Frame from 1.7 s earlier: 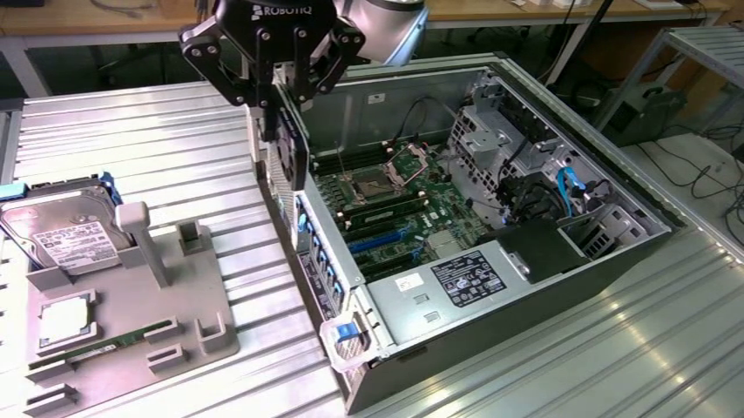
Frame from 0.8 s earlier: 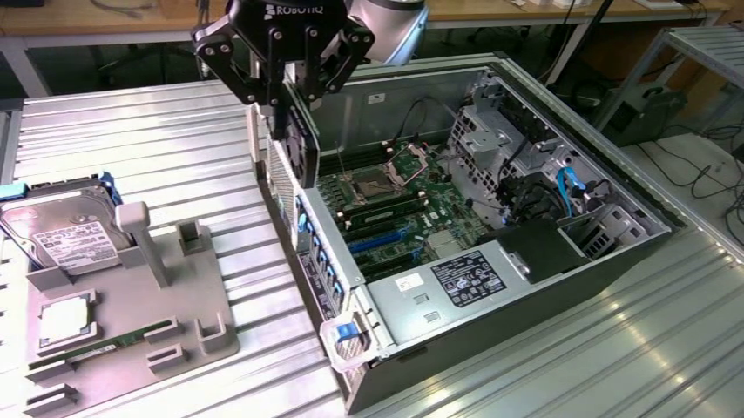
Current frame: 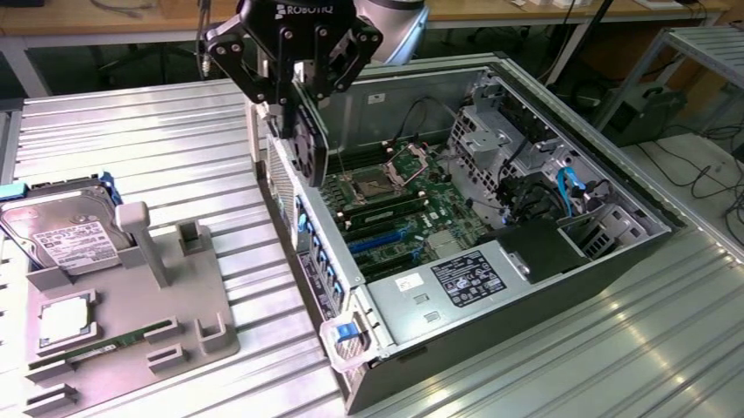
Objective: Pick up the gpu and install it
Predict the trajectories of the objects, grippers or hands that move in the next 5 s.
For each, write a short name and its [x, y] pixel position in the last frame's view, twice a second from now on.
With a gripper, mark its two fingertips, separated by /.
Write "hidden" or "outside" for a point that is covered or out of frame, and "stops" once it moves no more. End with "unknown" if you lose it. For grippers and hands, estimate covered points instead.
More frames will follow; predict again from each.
graphics card with black fan: [301, 125] [306, 125] [311, 124] [315, 123] [319, 123] [322, 122] [326, 121] [329, 121] [331, 120] [336, 119] [341, 118]
gripper: [307, 128]/[288, 132] [312, 128]/[293, 131] [317, 127]/[298, 130] [320, 126]/[301, 130] [323, 126]/[305, 129] [327, 125]/[309, 128] [330, 125]/[312, 128] [333, 124]/[315, 127] [336, 124]/[318, 127] [339, 123]/[321, 127] [344, 123]/[326, 126]

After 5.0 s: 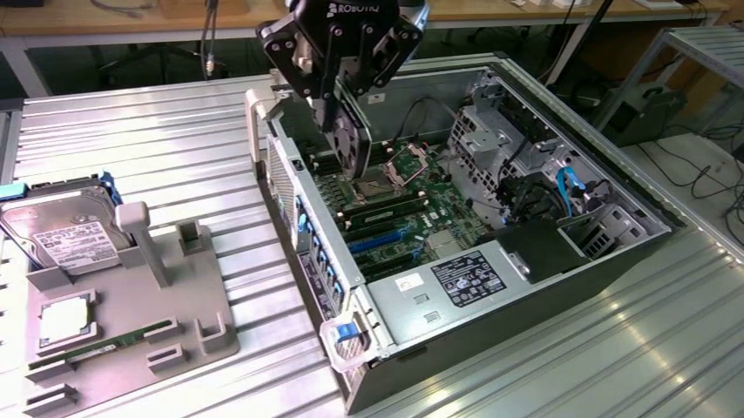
graphics card with black fan: [341, 118] [344, 118] [348, 117] [352, 116] [356, 115] [363, 114] [370, 113] [378, 112] [381, 110] [388, 110] [395, 108]
gripper: [344, 123]/[326, 126] [348, 122]/[331, 125] [352, 121]/[335, 124] [357, 121]/[340, 124] [361, 120]/[344, 123] [366, 119]/[349, 122] [375, 118]/[358, 121] [383, 116]/[367, 119] [388, 116]/[372, 119] [393, 116]/[377, 119] [400, 115]/[385, 118]

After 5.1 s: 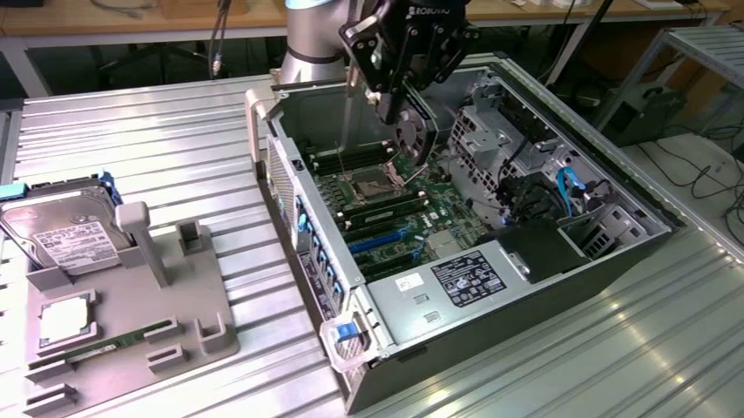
graphics card with black fan: [396, 108] [402, 107] [410, 106] [418, 106] [424, 105] [430, 104] [435, 103] [441, 102] stops
gripper: [402, 115]/[386, 118] [408, 115]/[393, 118] [414, 115]/[399, 118] [425, 114]/[411, 117] [434, 113]/[420, 116] [444, 112]/[430, 115] stops

